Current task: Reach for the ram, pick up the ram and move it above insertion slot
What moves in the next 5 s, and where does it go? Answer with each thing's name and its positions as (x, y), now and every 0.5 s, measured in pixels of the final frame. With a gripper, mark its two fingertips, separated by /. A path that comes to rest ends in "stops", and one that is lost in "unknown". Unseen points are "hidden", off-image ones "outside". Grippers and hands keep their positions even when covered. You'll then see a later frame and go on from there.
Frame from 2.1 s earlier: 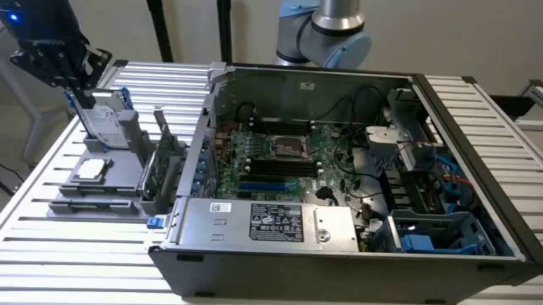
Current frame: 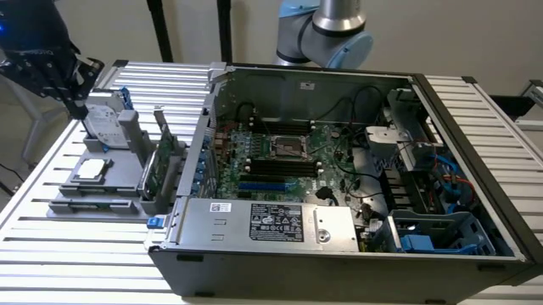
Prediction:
gripper: (85, 114)/(85, 114) (77, 123)/(77, 123) (71, 132)/(71, 132) (70, 136)/(69, 136) stops

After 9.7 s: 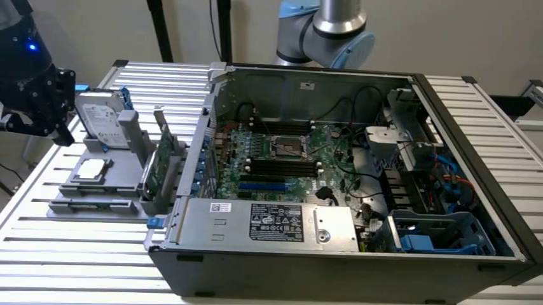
gripper: (67, 143)/(67, 144) (67, 144)/(67, 144) (69, 141)/(64, 147) (74, 142)/(64, 154) (76, 146)/(66, 159) (78, 151)/(68, 165) (79, 157)/(70, 171) (80, 161)/(73, 175) (82, 166)/(75, 179) (83, 171)/(77, 185) (84, 176)/(79, 189)

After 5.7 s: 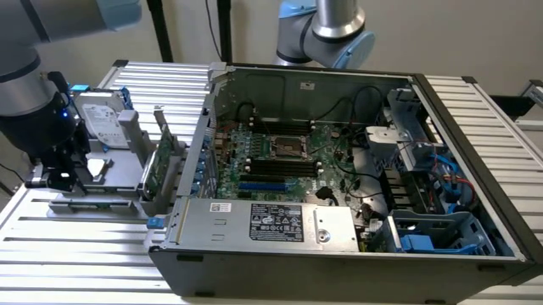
gripper: (86, 181)/(81, 195) (88, 185)/(83, 199) (90, 188)/(85, 202) (92, 191)/(87, 205) (94, 194)/(89, 208) (95, 197)/(90, 210) (96, 198)/(92, 211) stops

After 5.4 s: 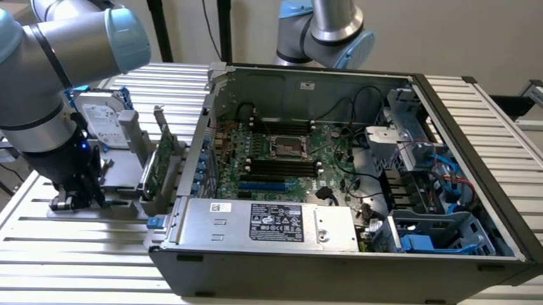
green RAM stick: (92, 206) (91, 205) (90, 204) (89, 202) (89, 201) (85, 196) (81, 189) (77, 181) (79, 172) (85, 163) (93, 154)
gripper: (99, 201)/(96, 210) (98, 204)/(97, 207) (98, 205)/(97, 206) (98, 205)/(97, 206) (97, 203)/(96, 204) (93, 197)/(92, 199) (88, 190)/(87, 192) (83, 182)/(82, 184) (84, 173)/(83, 175) (92, 164)/(91, 166) (102, 154)/(101, 156)

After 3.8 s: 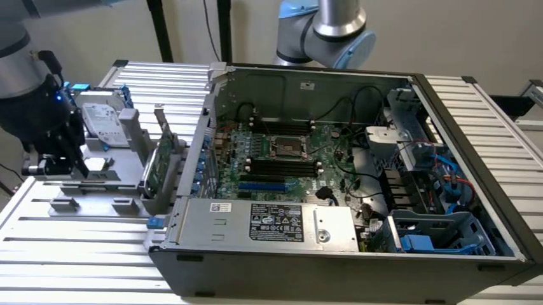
green RAM stick: (76, 176) (83, 167) (90, 157) (97, 149) (105, 140) (113, 131) (122, 124) (138, 122) (154, 120) (171, 118) (188, 118)
gripper: (82, 177)/(82, 179) (88, 168)/(87, 170) (97, 158)/(97, 160) (108, 147)/(107, 149) (117, 136)/(116, 138) (124, 127)/(124, 129) (136, 123)/(135, 124) (151, 121)/(151, 123) (169, 119)/(169, 121) (186, 118)/(186, 120) (203, 116)/(203, 118)

